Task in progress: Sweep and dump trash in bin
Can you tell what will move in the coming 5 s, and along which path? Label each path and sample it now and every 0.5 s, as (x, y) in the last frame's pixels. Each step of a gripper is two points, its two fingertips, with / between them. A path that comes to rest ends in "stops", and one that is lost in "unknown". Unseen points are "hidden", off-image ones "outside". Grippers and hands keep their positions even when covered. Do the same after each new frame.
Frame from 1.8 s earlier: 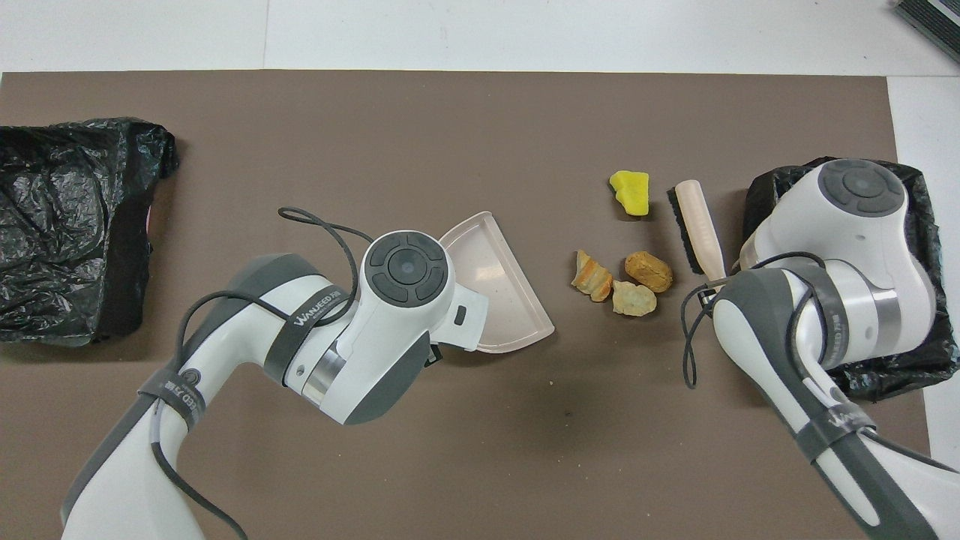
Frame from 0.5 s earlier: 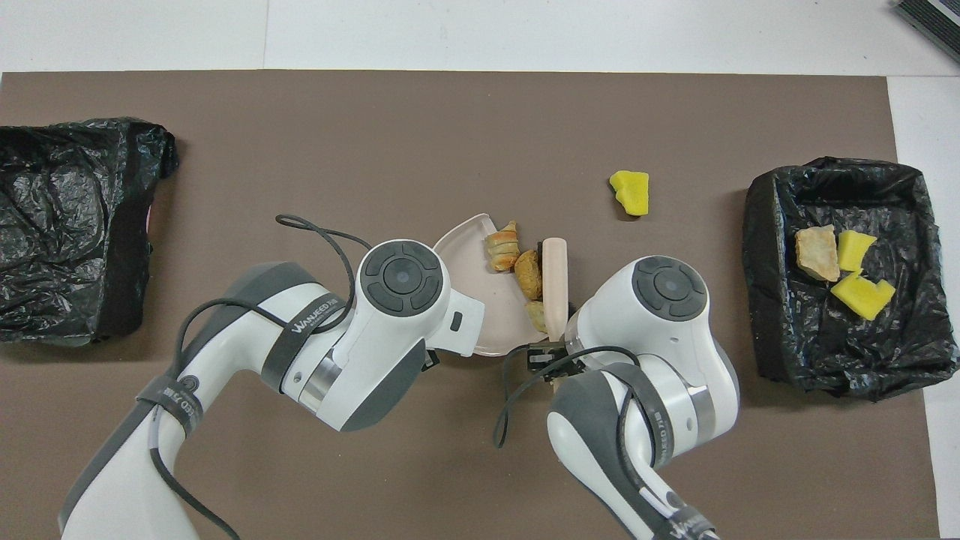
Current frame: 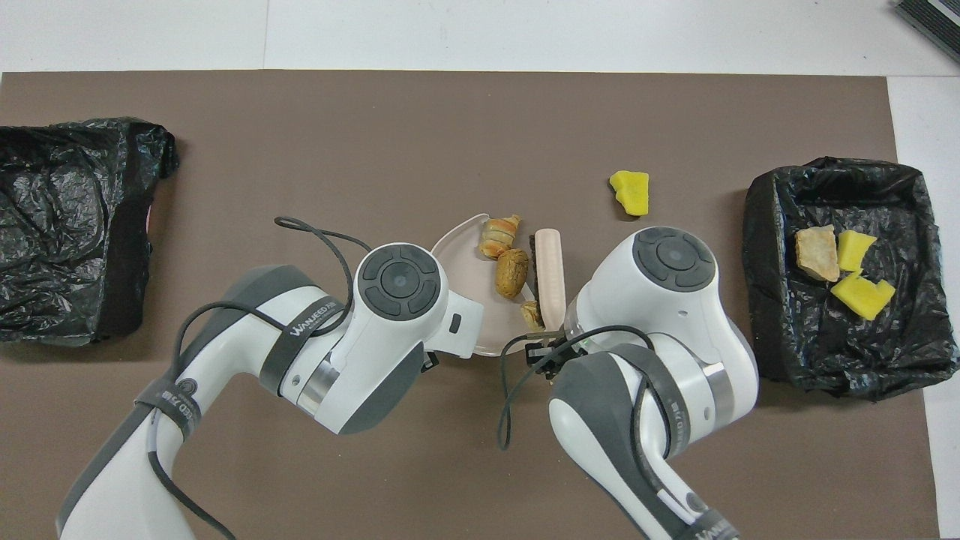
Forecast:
beige dustpan: (465, 297) (465, 297) (465, 297) (465, 297) (465, 297) (465, 297) (464, 297) (461, 296) (452, 293) (411, 274) (308, 267)
beige hand brush: (555, 322) (645, 279) (694, 238) (673, 216) (601, 235) (550, 267) (533, 297) (553, 298) (608, 301) (595, 341) (529, 392)
yellow sponge piece: (630, 192) (630, 192) (630, 192) (629, 192) (558, 215) (508, 241) (483, 265) (476, 274) (473, 273) (435, 253) (339, 247)
striped bread piece: (499, 235) (499, 235) (499, 235) (499, 235) (495, 235) (478, 243) (459, 256) (454, 259) (451, 255) (415, 231) (321, 222)
pale crusty bread piece: (533, 315) (511, 325) (510, 326) (510, 326) (510, 326) (507, 327) (505, 327) (505, 326) (498, 326) (454, 310) (352, 311)
brown nugget: (511, 272) (511, 272) (511, 272) (511, 272) (513, 272) (504, 286) (484, 305) (474, 310) (467, 308) (424, 289) (318, 287)
robot's left gripper: (413, 335)/(404, 318) (413, 335)/(404, 317) (413, 334)/(403, 317) (413, 334)/(403, 317) (412, 334)/(403, 317) (412, 334)/(403, 317) (412, 334)/(403, 317) (411, 333)/(402, 316) (400, 324)/(393, 306) (351, 297)/(346, 277) (224, 278)/(223, 256)
robot's right gripper: (568, 370)/(552, 371) (668, 321)/(651, 324) (721, 274)/(704, 279) (697, 245)/(682, 250) (615, 267)/(601, 273) (568, 293)/(556, 300) (552, 338)/(539, 345) (575, 336)/(562, 343) (639, 347)/(624, 354) (626, 388)/(609, 393) (564, 455)/(545, 458)

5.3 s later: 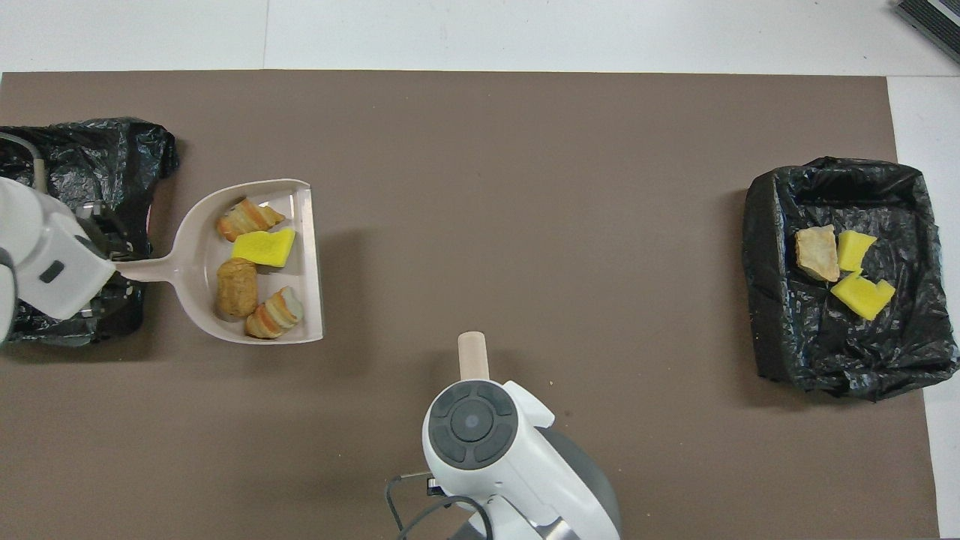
beige dustpan: (228, 264) (60, 267) (24, 260) (4, 235) (2, 180) hidden (15, 207) (143, 193) (263, 188) (365, 188) (437, 205)
beige hand brush: (477, 429) (449, 444) stops
yellow sponge piece: (264, 246) (97, 250) (39, 245) (5, 236) (16, 227) (18, 229) hidden (18, 229) hidden hidden (18, 229)
striped bread piece: (247, 219) (83, 218) hidden hidden (28, 186) (81, 170) (81, 170) hidden hidden (81, 170) (81, 170)
pale crusty bread piece: (273, 314) (110, 319) hidden hidden (25, 290) (75, 285) stops
brown nugget: (235, 288) (66, 294) hidden hidden hidden (26, 280) (26, 280) (26, 280) hidden hidden (26, 280)
robot's left gripper: (128, 281)/(127, 258) outside outside outside outside outside outside (53, 233)/(41, 212) (211, 247)/(191, 237) (372, 243)/(351, 242) (451, 254)/(432, 254)
robot's right gripper: (496, 488)/(478, 490) (461, 496)/(445, 496) (466, 477)/(416, 478) (525, 401)/(463, 408) (630, 298)/(563, 313) (742, 239)/(670, 252) (873, 239)/(791, 242) (930, 259)/(847, 253) (918, 262)/(835, 258) stops

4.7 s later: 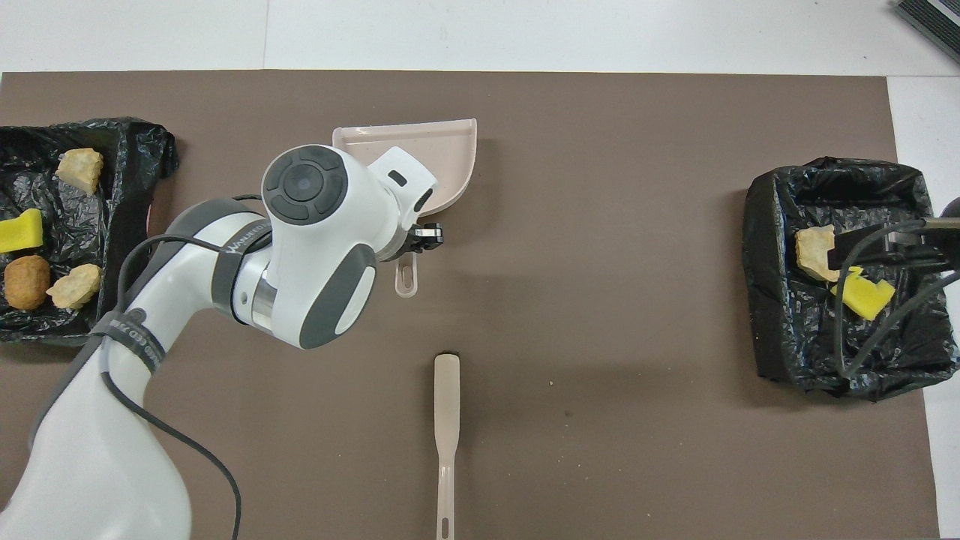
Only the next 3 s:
beige dustpan: (406, 191) (465, 219) stops
robot's left gripper: (420, 241)/(400, 243) (473, 267)/(454, 267) (477, 272)/(451, 272) (452, 257)/(394, 260) (325, 236)/(257, 235) (189, 241)/(105, 232) (125, 252)/(35, 245)

